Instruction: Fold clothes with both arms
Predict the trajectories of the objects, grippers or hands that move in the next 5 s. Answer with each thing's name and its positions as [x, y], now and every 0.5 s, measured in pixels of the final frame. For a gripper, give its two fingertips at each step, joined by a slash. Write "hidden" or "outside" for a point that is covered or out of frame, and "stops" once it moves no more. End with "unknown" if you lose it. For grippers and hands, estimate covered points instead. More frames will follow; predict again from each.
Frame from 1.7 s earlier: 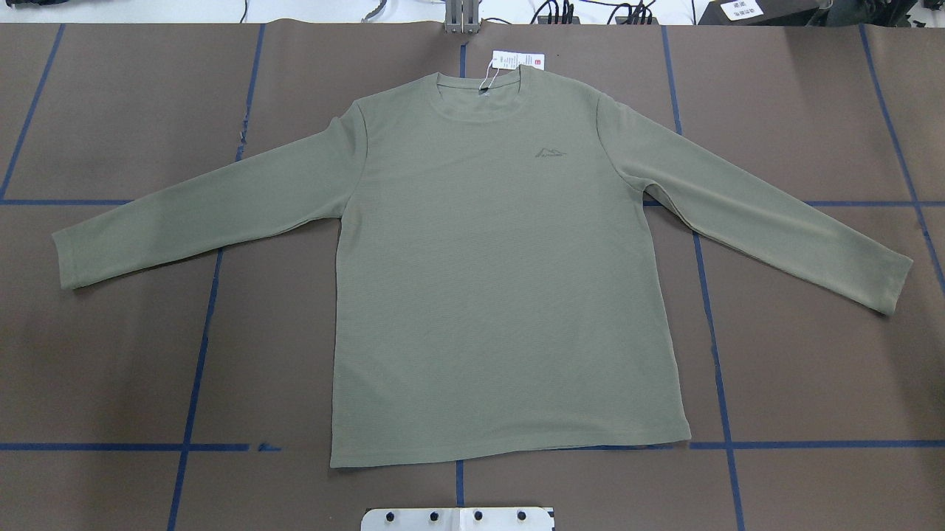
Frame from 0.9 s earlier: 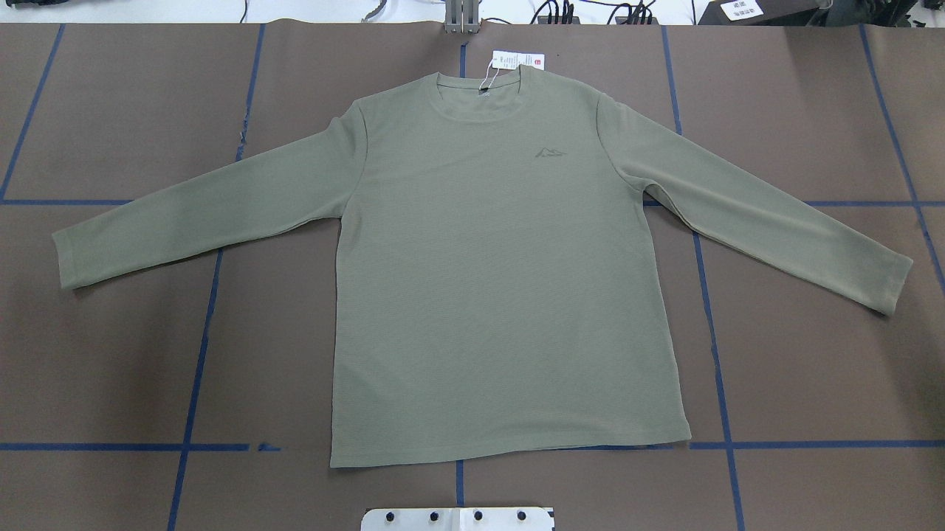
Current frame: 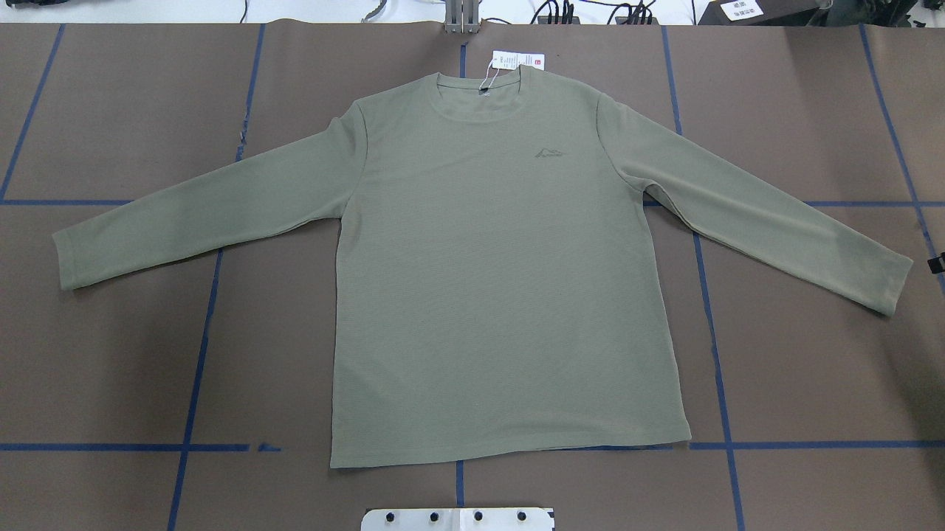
green long-sleeve shirt: [492, 261] [492, 261] [492, 261] [492, 261] [492, 261] [492, 261] [492, 261] [483, 259] [474, 258] [466, 259] [462, 262]
robot's right gripper: [934, 265]/outside [886, 280]/[933, 271] [875, 281]/[921, 273] [873, 281]/[918, 274] [876, 283]/[907, 278] [881, 281]/[884, 280] [869, 267]/[871, 266] [812, 172]/[814, 171] [682, 73]/[685, 73] [540, 65]/[543, 64] [419, 146]/[422, 145]

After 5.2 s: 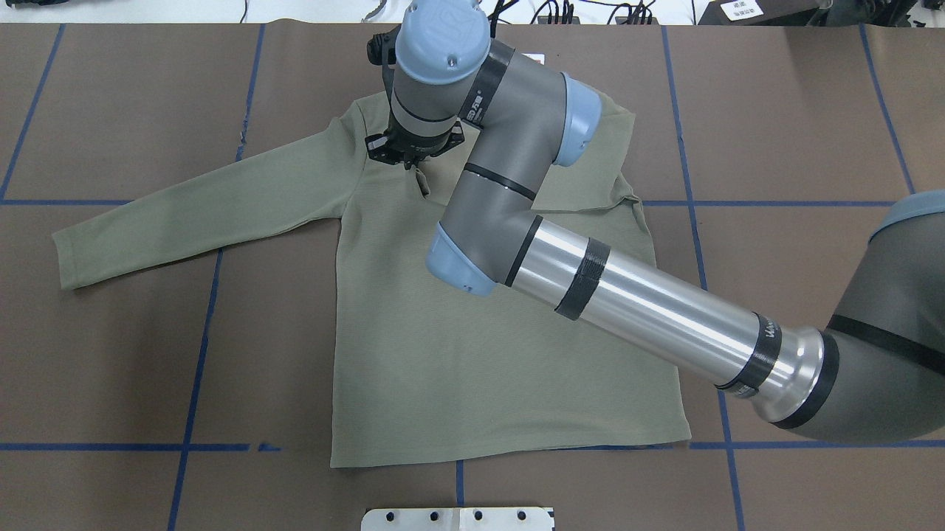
robot's left gripper: outside outside outside outside outside/[23, 175] [36, 220]/[86, 215] [40, 248]/[91, 241] [37, 253]/[89, 246] [40, 254]/[88, 248] [53, 254]/[83, 250] [71, 251]/[72, 251]
robot's right gripper: [408, 164]/[411, 163] [383, 172]/[386, 171] [332, 175]/[367, 170] [343, 177]/[401, 172] [462, 160]/[518, 160] [607, 153]/[663, 152] [691, 172]/[745, 166] [702, 178]/[756, 171] stops

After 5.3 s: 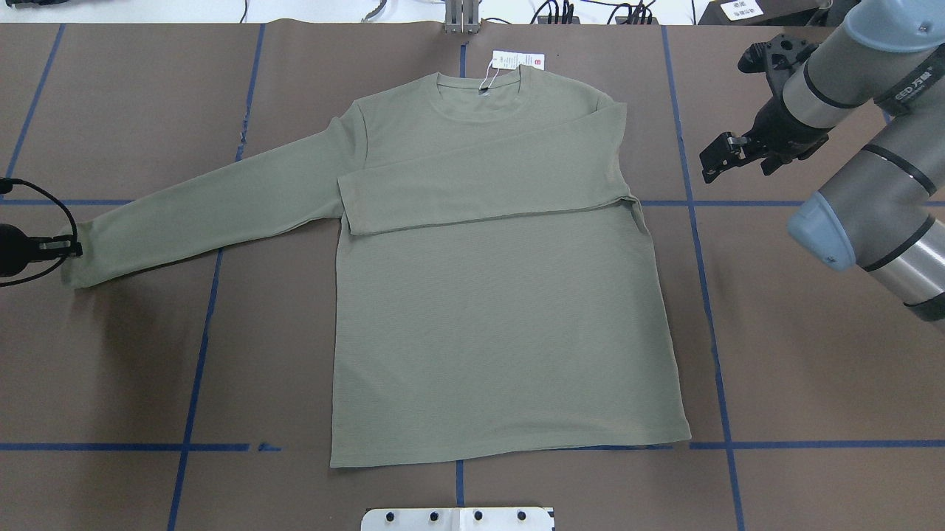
green long-sleeve shirt: [461, 263] [468, 263] [475, 263] [484, 265] [493, 269] stops
robot's left gripper: [77, 249]/[78, 249] [126, 231]/[128, 231] [225, 158]/[227, 157] [355, 88]/[357, 88] [527, 125]/[529, 124] [554, 162]/[556, 161] [598, 200]/[602, 197] [612, 219]/[643, 194] [546, 225]/[598, 198] [413, 250]/[472, 236] [325, 273]/[386, 265]
robot's right gripper: [706, 178]/[760, 171] [743, 190]/[798, 181] [795, 204]/[850, 196] [812, 209]/[867, 203] [817, 207]/[872, 201] [817, 207]/[872, 201] [817, 207]/[871, 202] [815, 205]/[870, 200] [805, 201]/[860, 198] [740, 239]/[794, 243] [672, 326]/[727, 332]

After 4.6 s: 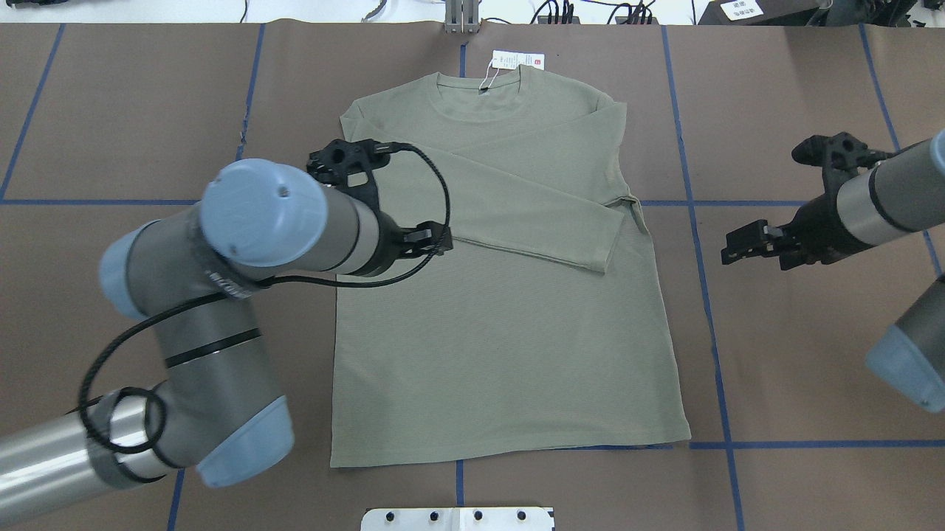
robot's left gripper: [384, 257]/[444, 246] [321, 274]/[383, 267] [319, 275]/[381, 268] [320, 275]/[382, 267] [320, 275]/[382, 267] [320, 275]/[382, 268] [315, 279]/[377, 271] [307, 364]/[366, 350] [320, 451]/[377, 433] [318, 460]/[371, 444] [321, 460]/[366, 446]
robot's right gripper: [726, 256]/[780, 260] [660, 346]/[715, 351] [645, 392]/[701, 395] [654, 410]/[705, 413] [655, 421]/[702, 422] [670, 425]/[679, 425] [671, 424]/[672, 424] [666, 420]/[667, 420] stops

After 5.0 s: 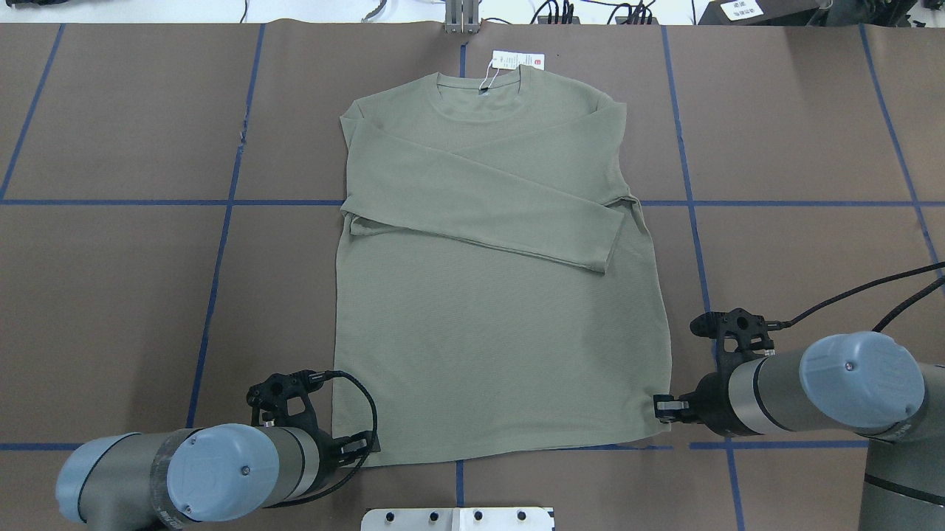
green long-sleeve shirt: [496, 270] [496, 270] [497, 271] [498, 295] [499, 334] [494, 333] [495, 284] [494, 253] [493, 242] [492, 233] [492, 228]
robot's left gripper: [322, 460]/[365, 446] [341, 454]/[353, 450] [347, 450]/[349, 449] [333, 459]/[335, 459] [296, 517]/[298, 517] [316, 527]/[319, 526] [314, 397]/[316, 397] [316, 285]/[319, 285] [324, 204]/[326, 204] [338, 168]/[340, 168] [337, 152]/[339, 151]
robot's right gripper: [663, 414]/[665, 414] [665, 411]/[666, 411] [672, 409]/[674, 410] [701, 434]/[703, 434] [727, 497]/[729, 497] [727, 448]/[729, 448] [694, 327]/[695, 327] [675, 220]/[676, 220] [652, 159]/[653, 160] [630, 131]/[631, 132] [626, 126]/[628, 126]

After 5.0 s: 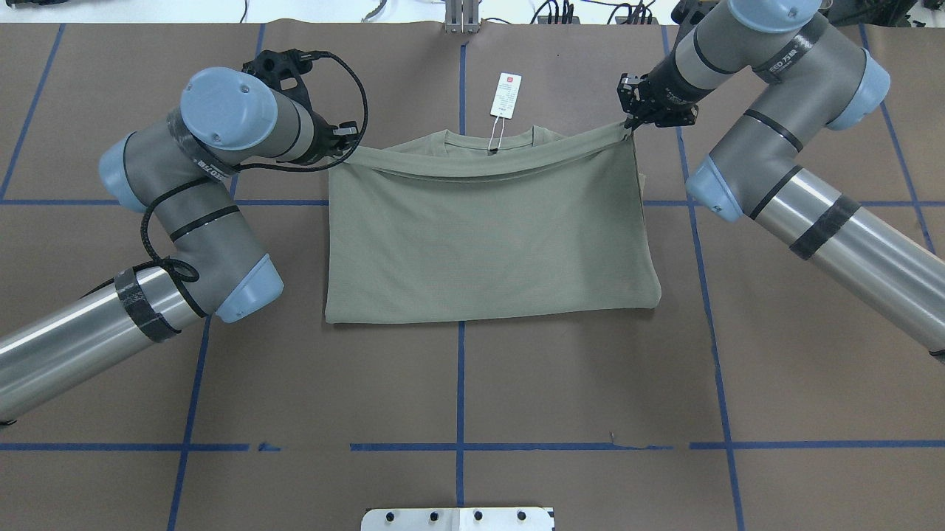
green long-sleeve shirt: [492, 227] [490, 223] [490, 223] [490, 224] [490, 227] [490, 227] [490, 227] [492, 229] [518, 252] [544, 275] [564, 294]
robot's left gripper: [336, 150]/[337, 149] [330, 139]/[332, 139] [339, 136]/[341, 135] [342, 136]/[344, 135] [322, 139]/[365, 128] [317, 138]/[368, 124] [316, 138]/[367, 125] [313, 140]/[364, 127] stops
robot's right gripper: [627, 126]/[628, 126] [633, 126]/[634, 126] [633, 130]/[634, 130] [628, 139]/[630, 140] [608, 136]/[647, 152] [622, 187]/[669, 206] [631, 266]/[680, 281] [628, 281]/[672, 293] [643, 289]/[651, 291] [671, 313]/[672, 313] [705, 451]/[707, 451]

